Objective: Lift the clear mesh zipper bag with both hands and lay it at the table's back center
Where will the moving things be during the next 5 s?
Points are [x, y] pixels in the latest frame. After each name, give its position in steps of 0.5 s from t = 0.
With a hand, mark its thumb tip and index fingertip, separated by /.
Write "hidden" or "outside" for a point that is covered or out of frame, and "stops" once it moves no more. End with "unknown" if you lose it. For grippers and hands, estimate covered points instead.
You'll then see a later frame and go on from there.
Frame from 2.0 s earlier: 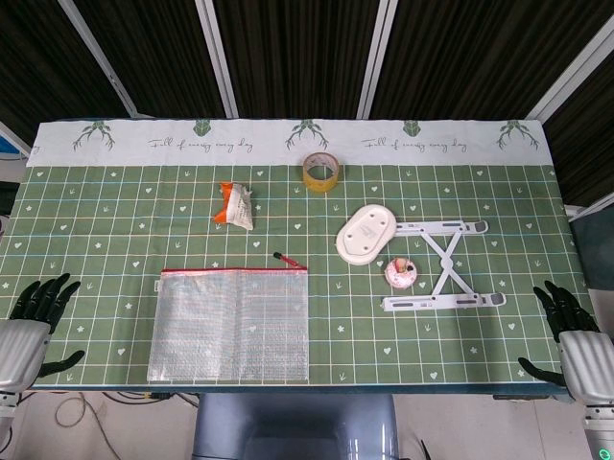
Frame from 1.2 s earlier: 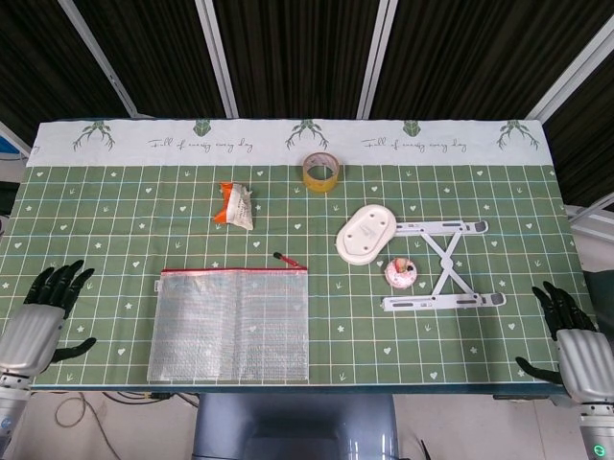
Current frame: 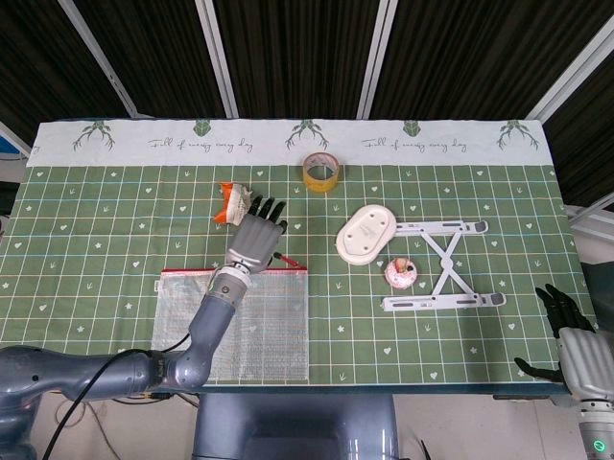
clear mesh bag with red zipper: [231, 324] [231, 324] [231, 324] [231, 324] [231, 324] [231, 322] [244, 312] [269, 298] [281, 294] [286, 292] [286, 292]
left robot hand: [279, 255]/[285, 224] [287, 257]/[296, 229] [285, 257]/[297, 236] [283, 256]/[294, 241] [282, 255]/[290, 246] [287, 250]/[295, 242] [307, 236]/[315, 226] [328, 224]/[337, 214] [338, 222]/[346, 212] stops
right robot hand: [515, 359]/[535, 288] [516, 357]/[539, 287] [517, 357]/[541, 287] [518, 357]/[542, 287] [517, 357]/[542, 287] [513, 357]/[539, 287] [489, 341]/[515, 274] [436, 308]/[457, 253] [376, 278]/[386, 245] [343, 264]/[350, 241] [332, 257]/[342, 238]

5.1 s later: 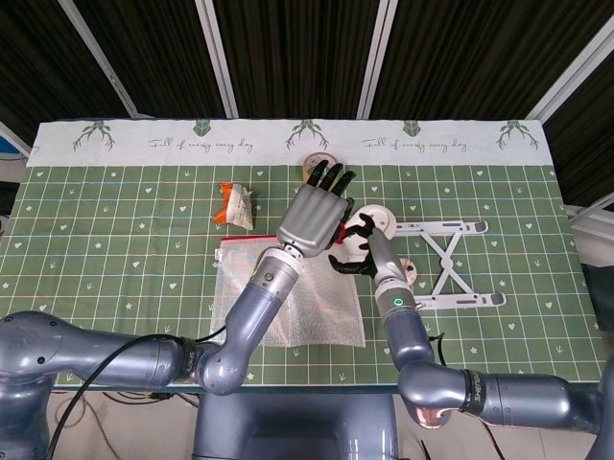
clear mesh bag with red zipper: [286, 291] [286, 291] [286, 290] [287, 290] [294, 287] [310, 279] [314, 257] [314, 228] [319, 225] [324, 225] [319, 219]
left robot hand: [340, 221]/[346, 213] [339, 220]/[344, 212] [336, 219]/[342, 212] [332, 219]/[339, 212] [311, 218]/[317, 211] [289, 218]/[293, 211] [262, 210]/[265, 204] [215, 197]/[217, 191] [191, 193]/[191, 186] [188, 198]/[191, 188] [193, 224]/[201, 152]
right robot hand: [330, 256]/[341, 237] [331, 248]/[340, 237] [335, 245]/[339, 239] [338, 243]/[341, 239] [341, 239]/[343, 234] [343, 228]/[346, 224] [364, 207]/[367, 202] [398, 193]/[403, 188] [410, 192]/[416, 187] [414, 197]/[419, 188] [397, 218]/[440, 162]

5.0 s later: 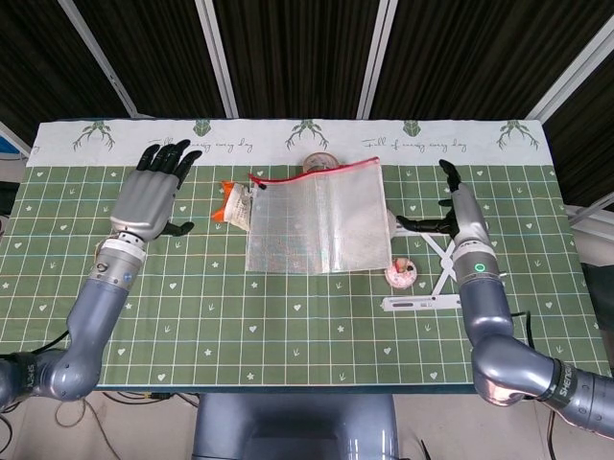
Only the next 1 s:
left robot hand: [193, 224]/[201, 152] [158, 266]/[160, 196] [74, 333]/[66, 262]
right robot hand: [397, 218]/[440, 162] [437, 265]/[473, 197] [499, 328]/[513, 253]

